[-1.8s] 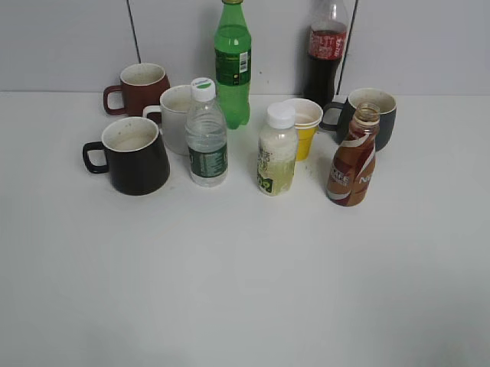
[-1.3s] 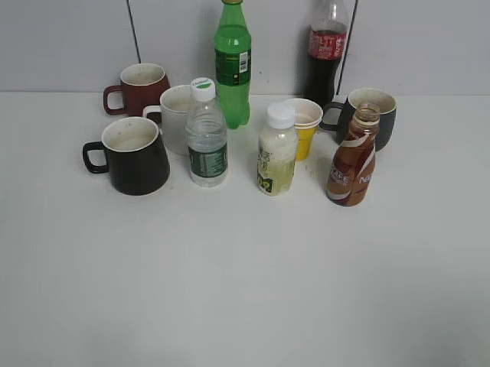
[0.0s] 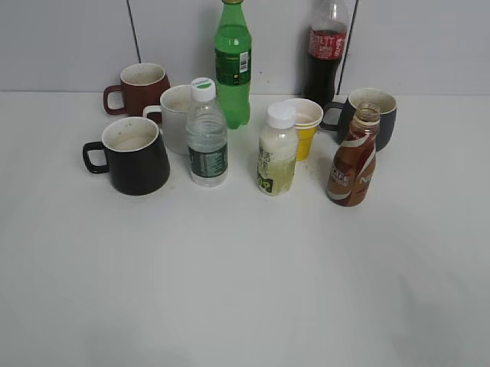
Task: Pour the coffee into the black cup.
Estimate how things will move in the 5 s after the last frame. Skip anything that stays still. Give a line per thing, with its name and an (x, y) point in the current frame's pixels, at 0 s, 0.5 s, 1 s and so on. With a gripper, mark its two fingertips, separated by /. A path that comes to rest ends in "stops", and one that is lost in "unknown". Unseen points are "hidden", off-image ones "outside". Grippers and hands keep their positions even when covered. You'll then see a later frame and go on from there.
black mug: (130, 156) (130, 156) (130, 156) (130, 156) (130, 156) (130, 155) (132, 152) (132, 147) (124, 147) (126, 160) (171, 190)
robot's left gripper: outside outside (5, 142)/(24, 143) (45, 177)/(61, 179) (69, 154)/(88, 157) (81, 146)/(99, 150) (95, 133)/(112, 137) (108, 129)/(111, 130) (94, 116)/(97, 117) (96, 128)/(99, 129) (155, 149)/(157, 150)
robot's right gripper: outside outside (442, 115)/(484, 111) (416, 170)/(454, 162) (401, 208)/(436, 200) (401, 209)/(436, 200) (387, 195)/(421, 184) (355, 198)/(395, 184) (333, 181)/(369, 169) (323, 177)/(354, 169) (325, 175)/(353, 164)

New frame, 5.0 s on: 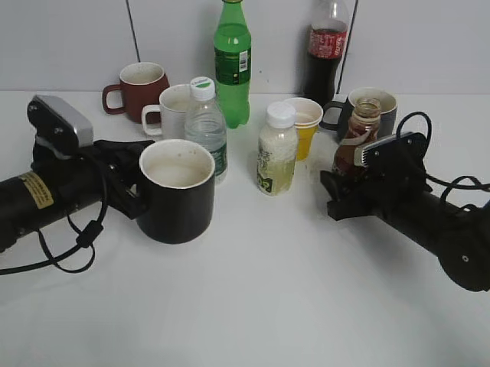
black mug: (171, 190) (221, 200) (246, 207) (259, 215) (262, 217) (262, 217) (262, 217) (215, 178) (178, 160) (155, 157) (135, 156)
brown coffee bottle: (355, 153) (333, 124) (325, 123) (321, 127) (318, 128) (318, 128) (325, 117) (373, 116) (386, 125) (377, 135) (370, 145)
robot's left gripper: (155, 149)/(157, 150) (214, 153)/(216, 156) (234, 156)/(236, 158) (251, 162)/(253, 165) (251, 162)/(253, 165) (251, 162)/(253, 165) (251, 162)/(253, 165) (206, 130)/(208, 132) (101, 120)/(104, 120) (99, 134)/(102, 134) (104, 139)/(107, 140)
robot's right gripper: (325, 175)/(353, 164) (299, 128)/(325, 97) (304, 130)/(322, 93) (314, 127)/(326, 89) (315, 123)/(324, 87) (316, 122)/(323, 86) (311, 122)/(329, 86) (344, 139)/(377, 120) (355, 176)/(389, 168) (348, 178)/(380, 171) (343, 171)/(374, 164)

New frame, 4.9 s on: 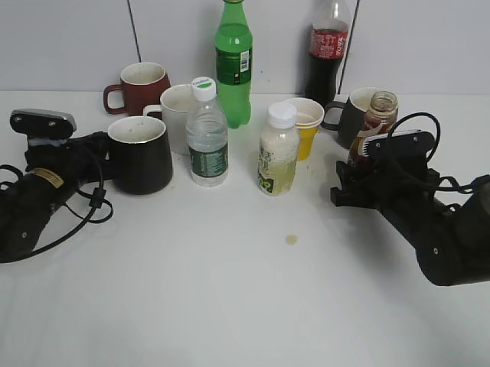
brown coffee bottle: (370, 144) (370, 151) (370, 157) stops
robot's left gripper: (104, 138)/(107, 139) (91, 146)/(107, 148) (71, 157)/(93, 160) (39, 178)/(64, 177) outside outside outside outside outside stops
robot's right gripper: (343, 168)/(375, 161) (338, 176)/(377, 170) (351, 194)/(394, 187) (366, 219)/(409, 213) (435, 203)/(486, 189) outside outside outside outside outside outside

